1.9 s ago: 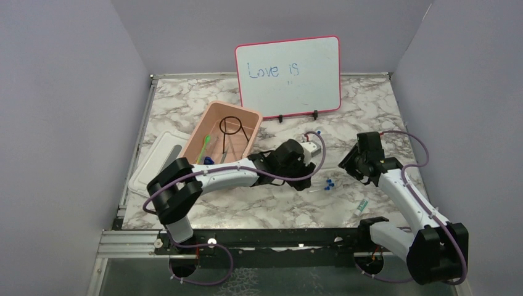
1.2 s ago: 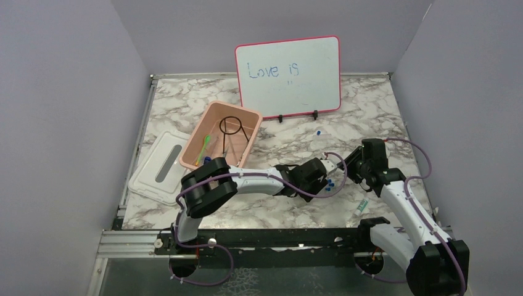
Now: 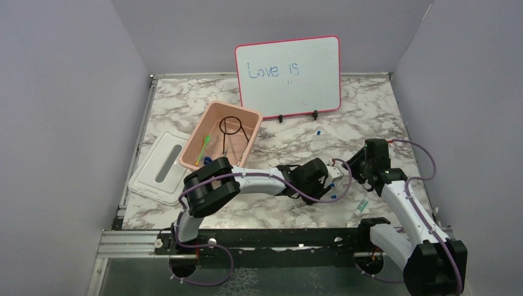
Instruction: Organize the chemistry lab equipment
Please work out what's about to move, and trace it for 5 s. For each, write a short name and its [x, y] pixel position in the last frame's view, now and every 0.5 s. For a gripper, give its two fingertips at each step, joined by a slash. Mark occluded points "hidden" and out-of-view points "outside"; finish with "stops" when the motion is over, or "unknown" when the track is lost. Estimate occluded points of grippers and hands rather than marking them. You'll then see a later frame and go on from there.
clear test tube with blue cap: [326, 195] [325, 193] [321, 192] [324, 171] [319, 160] [319, 160] [324, 153] hidden hidden hidden hidden
robot's left gripper: [315, 196]/[318, 201] [322, 201]/[323, 203] [315, 201]/[316, 202] [314, 176]/[314, 177] [311, 167]/[311, 167] [312, 168]/[312, 169] [298, 155]/[307, 162] [272, 134]/[287, 144] [265, 144]/[280, 154] stops
robot's right gripper: [344, 165]/[351, 172] [347, 167]/[353, 174] [340, 168]/[346, 175] [324, 161]/[330, 166] [319, 157]/[324, 162] [319, 157]/[320, 159] [325, 147]/[327, 148] [321, 138]/[324, 138] [321, 130]/[323, 130] [318, 133]/[321, 133] [319, 136]/[321, 137]

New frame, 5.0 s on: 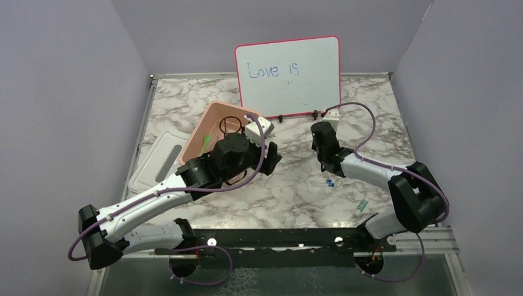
robot's right gripper: [319, 136]/[321, 136] [317, 137]/[320, 137] [314, 137]/[327, 139] [326, 157]/[336, 163] [330, 183]/[336, 188] [327, 181]/[334, 187] [327, 181]/[332, 186] [324, 178]/[334, 185] [313, 178]/[325, 180] [312, 183]/[324, 184] [310, 185]/[314, 186]

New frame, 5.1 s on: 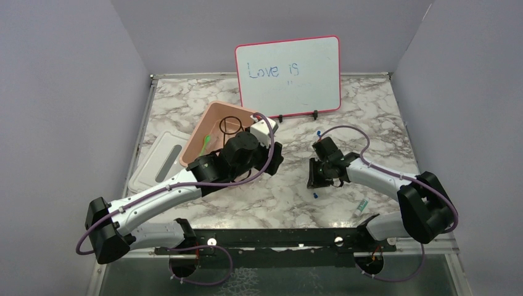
clear test tube with blue cap: [313, 188] [304, 184] [289, 161] [281, 151] [281, 148] [282, 141] [282, 135] [282, 135] [284, 141] [284, 146] [283, 151]
robot's left gripper: [266, 148]/[283, 158] [262, 150]/[279, 157] [265, 155]/[281, 159] [278, 155]/[286, 157] [285, 155]/[285, 155] [283, 146]/[283, 146] [286, 144]/[286, 144] [286, 143]/[287, 143] [275, 138]/[284, 137] [279, 142]/[283, 142] [281, 146]/[283, 146]
robot's right gripper: [309, 186]/[313, 186] [304, 181]/[305, 181] [290, 155]/[291, 155] [280, 147]/[281, 147] [279, 146]/[284, 146] [281, 159]/[289, 154] [277, 155]/[283, 151] [282, 151]/[283, 151] [286, 156]/[287, 156] [286, 161]/[286, 161] [284, 165]/[285, 164]

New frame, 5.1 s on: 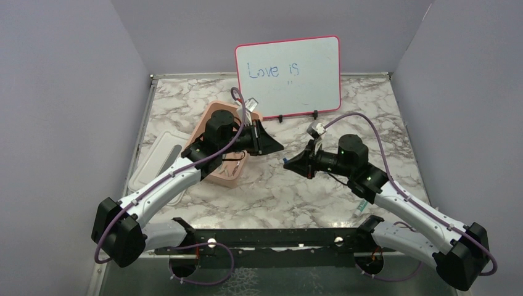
clear test tube with blue cap: [283, 152] [281, 146] [277, 132] [272, 116] hidden hidden hidden hidden hidden hidden hidden
robot's left gripper: [281, 146]/[282, 146] [279, 139]/[280, 138] [274, 117]/[274, 116] [271, 113]/[272, 110] [252, 126]/[265, 122] [249, 138]/[265, 147] stops
robot's right gripper: [284, 165]/[285, 164] [280, 158]/[285, 155] [280, 127]/[280, 128] [279, 119]/[278, 119] [289, 124]/[290, 124] [318, 146]/[320, 146] [326, 139]/[329, 139] [321, 142]/[324, 142] [320, 145]/[322, 145] [318, 143]/[321, 143] [315, 142]/[323, 142]

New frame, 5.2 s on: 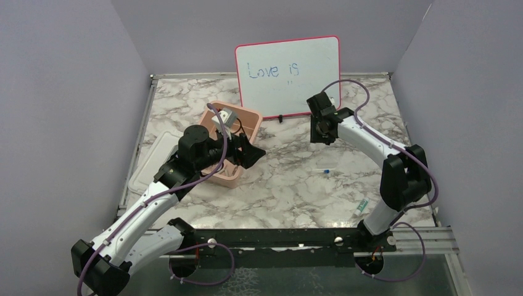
clear test tube with blue cap: [320, 173] [320, 173] hidden hidden hidden hidden hidden [307, 153] [305, 152] [304, 154] [299, 157]
robot's left gripper: [249, 141]/[265, 151] [249, 141]/[264, 150] [248, 141]/[264, 150] [248, 141]/[264, 150] [248, 141]/[264, 150] [248, 141]/[264, 150] [257, 142]/[271, 148] [291, 155]/[306, 161] [302, 153]/[308, 154] [305, 159]/[306, 159] [297, 160]/[298, 162]
robot's right gripper: [316, 141]/[324, 141] [332, 157]/[340, 160] [324, 171]/[333, 178] [321, 166]/[330, 173] [325, 170]/[328, 172] [324, 169]/[326, 171] [320, 153]/[322, 154] [308, 141]/[309, 142] [305, 145]/[306, 145] [304, 145]/[306, 146] [300, 149]/[305, 148]

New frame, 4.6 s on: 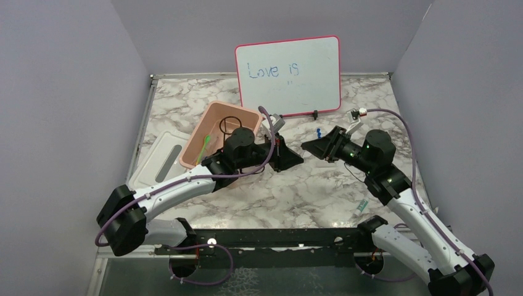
clear test tube with blue cap: [303, 155] [298, 158] [297, 159] hidden [322, 137] hidden hidden hidden hidden hidden hidden
robot's left gripper: [303, 159]/[304, 159] [297, 162]/[297, 164] [294, 161]/[297, 166] [262, 134]/[281, 147] [258, 135]/[277, 148] [256, 137]/[275, 150] [256, 137]/[275, 151] [256, 137]/[275, 151] [249, 137]/[272, 147] [238, 132]/[259, 136] [263, 136]/[276, 137]
robot's right gripper: [303, 143]/[307, 144] [298, 152]/[303, 152] [298, 153]/[299, 153] [313, 135]/[315, 135] [323, 137]/[326, 137] [322, 139]/[324, 140] [320, 142]/[323, 142] [318, 143]/[325, 144] [317, 132]/[330, 134] [306, 152]/[316, 153] [305, 156]/[315, 158]

